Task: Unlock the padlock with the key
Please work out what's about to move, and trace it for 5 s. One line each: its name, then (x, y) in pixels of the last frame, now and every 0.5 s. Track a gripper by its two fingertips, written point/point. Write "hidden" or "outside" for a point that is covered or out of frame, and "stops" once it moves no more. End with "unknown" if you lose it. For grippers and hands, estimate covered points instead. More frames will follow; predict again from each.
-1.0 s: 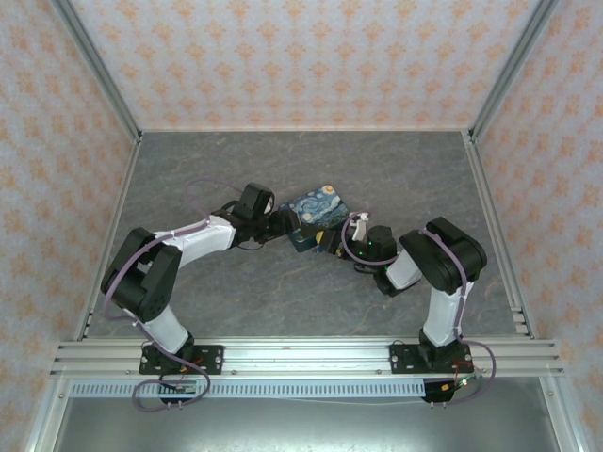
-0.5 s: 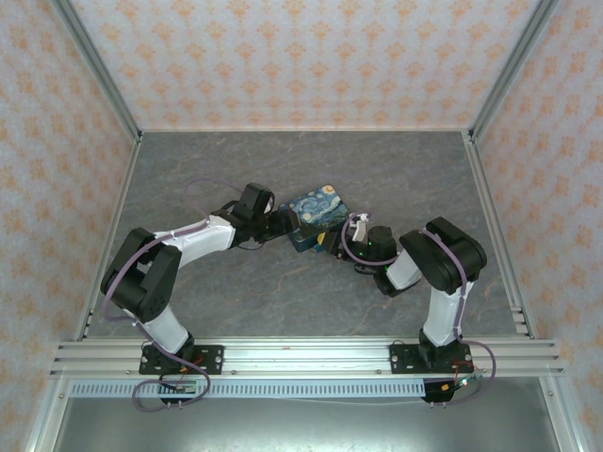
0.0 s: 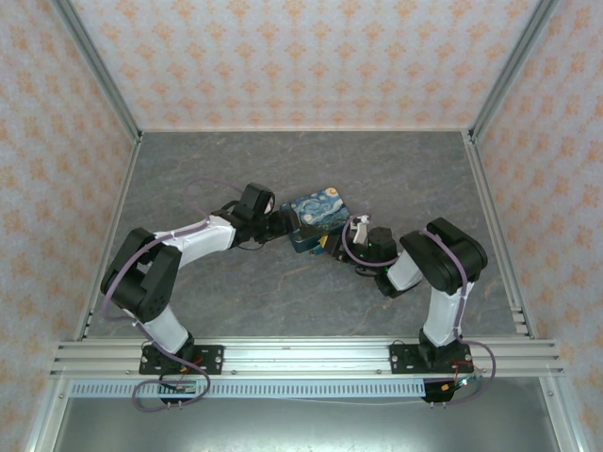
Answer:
small teal padlock: (318, 249) (318, 249) (318, 250) (318, 250) (319, 250) (321, 249) (326, 244) (334, 237) (351, 241) (350, 255) (350, 269)
small silver key: (312, 253) (313, 254) (313, 254) (313, 256) (314, 257) (317, 257) (320, 251) (329, 245) (347, 250) (345, 262) (343, 275)
robot's left gripper: (277, 232)/(296, 225) (277, 232)/(296, 225) (277, 232)/(296, 225) (277, 232)/(295, 225) (277, 232)/(295, 225) (276, 232)/(295, 225) (275, 234)/(294, 226) (265, 239)/(285, 230) (240, 227)/(264, 216) (210, 228)/(239, 215) (205, 232)/(236, 221)
robot's right gripper: (322, 240)/(325, 241) (323, 241)/(325, 242) (323, 242)/(325, 242) (322, 243)/(326, 244) (324, 244)/(325, 244) (327, 244)/(327, 244) (332, 239)/(332, 239) (341, 233)/(341, 233) (357, 237)/(358, 237) (359, 282)/(360, 283) (353, 279)/(357, 280)

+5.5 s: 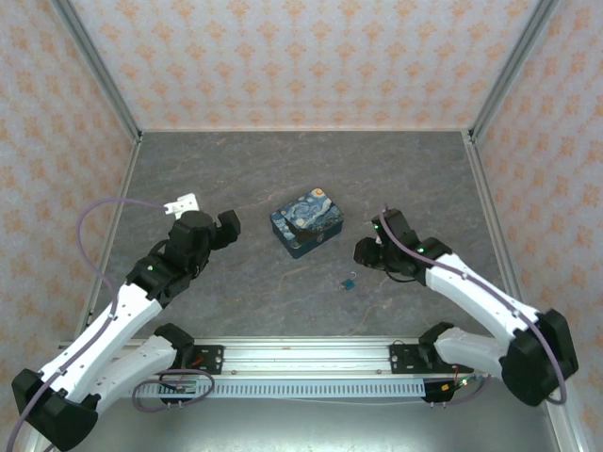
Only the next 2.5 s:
robot's left gripper: (195, 225)/(228, 215) (170, 201)/(210, 192) (170, 216)/(208, 209) (178, 213)/(213, 208) stops
robot's right gripper: (359, 253)/(370, 255) (395, 213)/(429, 218) (415, 221)/(449, 232) (408, 214)/(440, 222) (407, 201)/(439, 208) (408, 203)/(439, 210)

